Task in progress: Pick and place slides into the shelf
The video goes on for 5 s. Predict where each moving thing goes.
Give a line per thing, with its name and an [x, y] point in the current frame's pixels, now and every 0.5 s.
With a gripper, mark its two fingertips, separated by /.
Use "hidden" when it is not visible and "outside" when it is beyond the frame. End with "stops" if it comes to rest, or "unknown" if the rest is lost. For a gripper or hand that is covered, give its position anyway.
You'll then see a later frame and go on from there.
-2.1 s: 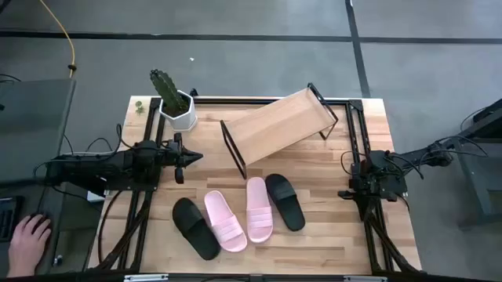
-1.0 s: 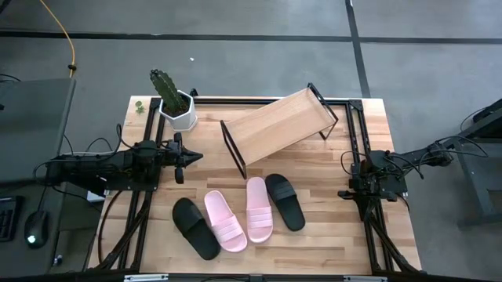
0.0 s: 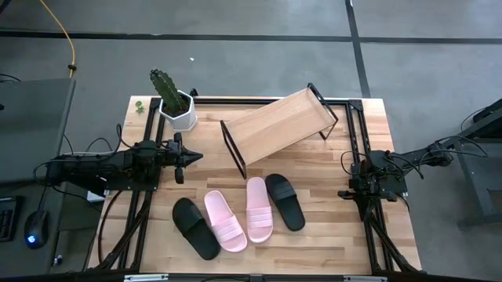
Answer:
robot's right gripper: [363, 221]/[363, 221] [363, 221]/[363, 221] [363, 221]/[363, 221] [363, 221]/[363, 221] [363, 221]/[363, 221] [363, 221]/[363, 221] [363, 221]/[363, 221] [363, 221]/[363, 221] [349, 216]/[349, 216] [331, 196]/[331, 196] [318, 168]/[318, 168]

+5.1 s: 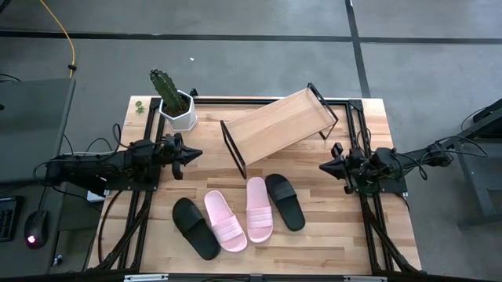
robot's left gripper: [203, 153]/[203, 153] [201, 152]/[201, 152] [193, 154]/[193, 154] [195, 146]/[195, 146] [195, 132]/[195, 132] [189, 131]/[189, 131] [194, 136]/[194, 136] stops
robot's right gripper: [319, 167]/[319, 167] [322, 167]/[322, 167] [323, 163]/[323, 163] [317, 157]/[317, 157] [321, 152]/[321, 152] [329, 151]/[329, 151] [303, 159]/[303, 159] [293, 181]/[293, 181] [300, 192]/[300, 192] [297, 198]/[297, 198] [296, 202]/[296, 202]

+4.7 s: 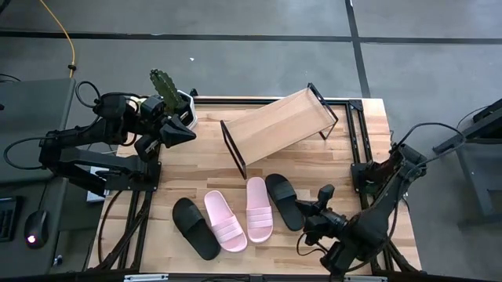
robot's right gripper: [295, 201]/[295, 201] [296, 203]/[296, 203] [295, 206]/[295, 206] [295, 205]/[295, 205] [292, 207]/[294, 200] [290, 202]/[293, 195] [288, 204]/[291, 196] [285, 203]/[288, 193] [285, 201]/[288, 191] [283, 195]/[286, 186] [283, 195]/[286, 186]

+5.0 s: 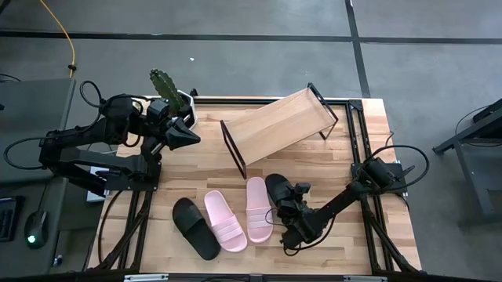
black slide sandal: [285, 202] [285, 202] [285, 202] [286, 202] [287, 201] [294, 193] [300, 189] [305, 183] [308, 170] [312, 152] [315, 139]
robot's right gripper: [283, 195]/[286, 186] [284, 193]/[286, 188] [285, 191]/[285, 191] [285, 191]/[285, 191] [289, 188]/[289, 188] [296, 181]/[296, 181] [301, 177]/[301, 177] [307, 171]/[307, 171] [310, 159]/[310, 159] [316, 139]/[316, 139] [320, 127]/[320, 127]

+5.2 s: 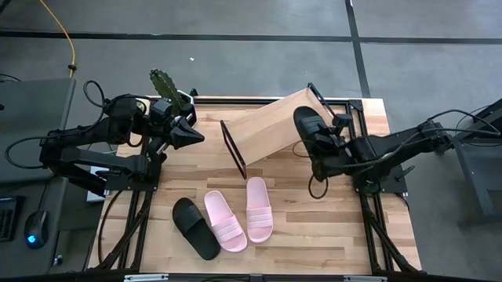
black slide sandal: [315, 136] [307, 129] [304, 124] [304, 119] [306, 115] [308, 113] [309, 111] [311, 111] [315, 112] stops
robot's right gripper: [318, 124]/[318, 124] [310, 116]/[310, 116] [305, 107]/[305, 107] [305, 103]/[305, 103] [308, 100]/[308, 100] [306, 99]/[306, 99] [307, 94]/[307, 94] [313, 97]/[313, 97] [317, 101]/[317, 101] [321, 105]/[321, 104] [322, 108]/[323, 101]

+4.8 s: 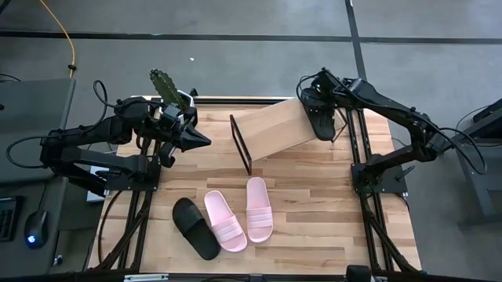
robot's right gripper: [321, 108]/[322, 102] [322, 109]/[324, 102] [309, 122]/[310, 115] [306, 127]/[306, 127] [302, 131]/[302, 131] [309, 132]/[309, 132] [316, 131]/[316, 131] [320, 129]/[320, 129] [321, 128]/[321, 128] [322, 128]/[322, 128] [317, 128]/[317, 128]

